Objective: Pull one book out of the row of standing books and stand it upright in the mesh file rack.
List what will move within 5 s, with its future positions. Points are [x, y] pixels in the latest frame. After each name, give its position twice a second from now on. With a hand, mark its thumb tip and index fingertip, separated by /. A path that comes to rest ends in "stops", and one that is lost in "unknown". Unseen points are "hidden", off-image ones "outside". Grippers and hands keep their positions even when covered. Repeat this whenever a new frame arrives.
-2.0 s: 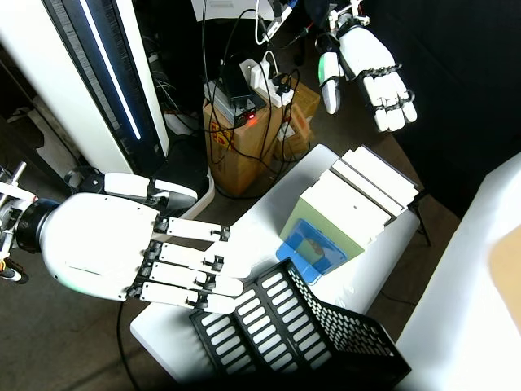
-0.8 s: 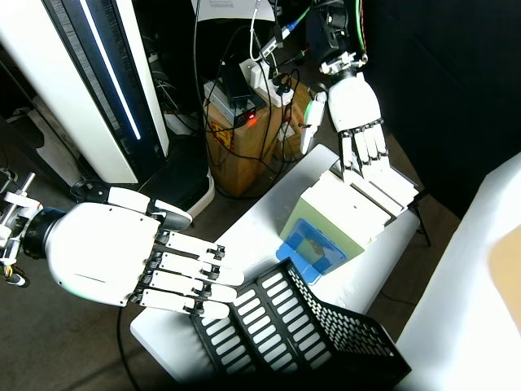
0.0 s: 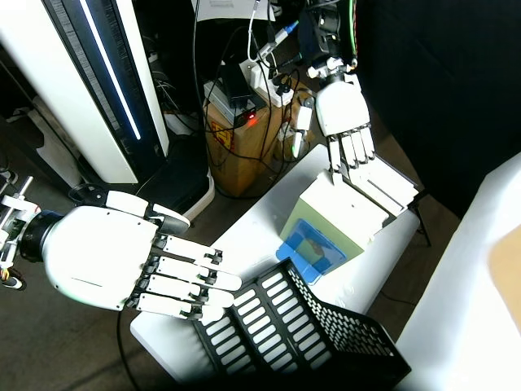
beige book: [342, 204] [331, 197] [319, 190] stops
left robot hand: [188, 225]/[240, 263] [190, 224]/[241, 263] [189, 224]/[239, 264] [187, 220]/[243, 248] [228, 189]/[279, 189] [268, 173]/[297, 156] [283, 161]/[311, 150] [294, 153]/[324, 146] [298, 143]/[325, 137] [304, 127]/[331, 112] [304, 129]/[333, 110]
right robot hand: [296, 156]/[338, 182] [280, 143]/[321, 173] [258, 125]/[294, 158] [275, 121]/[316, 152] [325, 115]/[372, 134] [349, 109]/[399, 123] [377, 96]/[432, 104] [385, 94]/[441, 100] [383, 91]/[441, 97] [389, 78]/[450, 77] [394, 68]/[457, 64]

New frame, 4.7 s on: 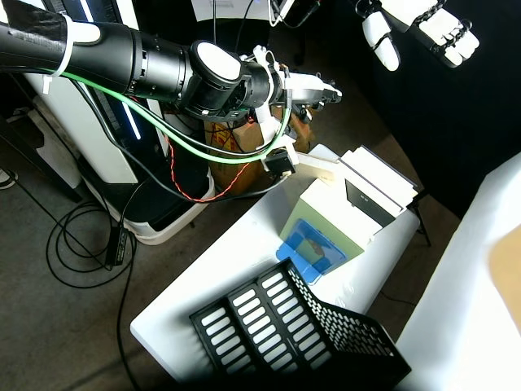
left robot hand: [307, 119]/[335, 98] [303, 136]/[331, 118] [306, 149]/[335, 132] [310, 152]/[339, 136] [311, 150]/[339, 134] [309, 154]/[339, 141] [296, 160]/[333, 144] [289, 167]/[333, 149] [287, 172]/[333, 153] [288, 175]/[334, 154] [289, 177]/[329, 158]
right robot hand: [394, 69]/[456, 65] [395, 68]/[457, 64] [397, 70]/[461, 65] [395, 74]/[460, 72] [393, 74]/[459, 73] [392, 75]/[459, 73] [394, 75]/[460, 73] [400, 78]/[468, 76] [402, 88]/[463, 94] [400, 96]/[453, 110] [399, 102]/[452, 118]

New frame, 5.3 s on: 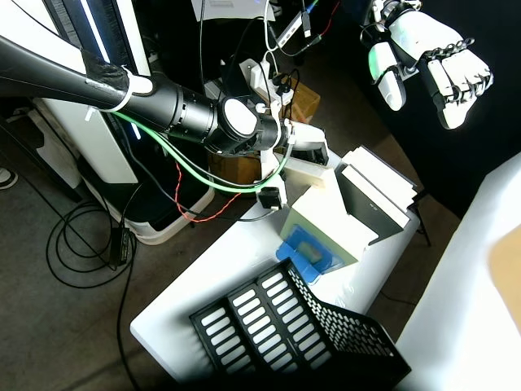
beige book: [313, 195] [312, 195] [313, 185] [313, 174] [313, 165] [311, 154] [298, 175] [301, 223] [310, 276] [325, 311] [320, 331]
left robot hand: [291, 178]/[321, 163] [291, 178]/[321, 163] [282, 167]/[320, 152] [280, 165]/[321, 147] [279, 158]/[325, 143] [282, 154]/[327, 139] [275, 171]/[323, 161] [278, 212]/[327, 205] [283, 259]/[335, 253] [303, 292]/[354, 292] [300, 317]/[350, 323]
right robot hand: [397, 109]/[452, 128] [398, 108]/[453, 126] [392, 111]/[443, 130] [390, 107]/[437, 126] [385, 101]/[431, 121] [384, 98]/[430, 116] [386, 96]/[430, 114] [384, 96]/[429, 114] [382, 97]/[426, 115] [380, 100]/[424, 118] [377, 101]/[422, 120]

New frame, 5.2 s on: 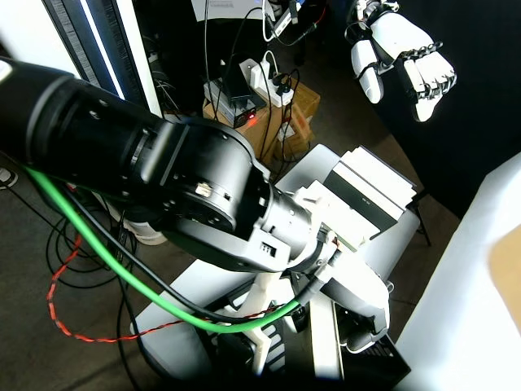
beige book: [317, 339] [317, 346] [309, 346] [300, 345] [299, 345] [299, 345] [299, 345] [306, 344] [317, 342] stops
left robot hand: [298, 327]/[347, 336] [299, 337]/[348, 353] [290, 336]/[374, 355] [281, 335]/[403, 353] [287, 337]/[410, 353] [269, 326]/[333, 333] [248, 327]/[284, 328] [261, 335]/[292, 337] [290, 332]/[327, 333] [291, 312]/[336, 314] [276, 269]/[325, 273]
right robot hand: [375, 102]/[422, 121] [375, 104]/[422, 123] [372, 105]/[428, 119] [369, 106]/[433, 115] [369, 108]/[432, 117] [368, 106]/[431, 117] [368, 105]/[429, 116] [368, 105]/[429, 115] [369, 105]/[430, 114] [367, 105]/[428, 114] [362, 103]/[423, 111]

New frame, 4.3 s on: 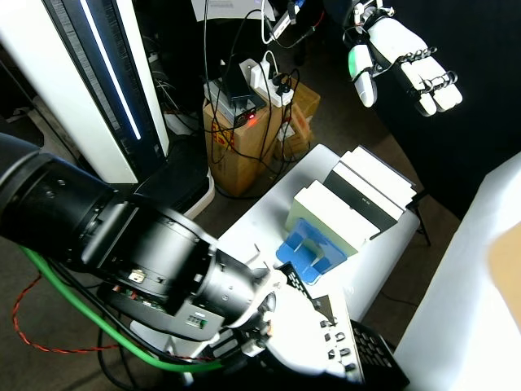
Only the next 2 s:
left robot hand: [297, 330]/[340, 331] [282, 286]/[329, 289] [268, 243]/[318, 248] [225, 205]/[291, 235] [204, 180]/[272, 217]
right robot hand: [369, 106]/[430, 115] [364, 104]/[425, 112] [359, 101]/[420, 110] [353, 97]/[412, 105] [342, 88]/[404, 92]

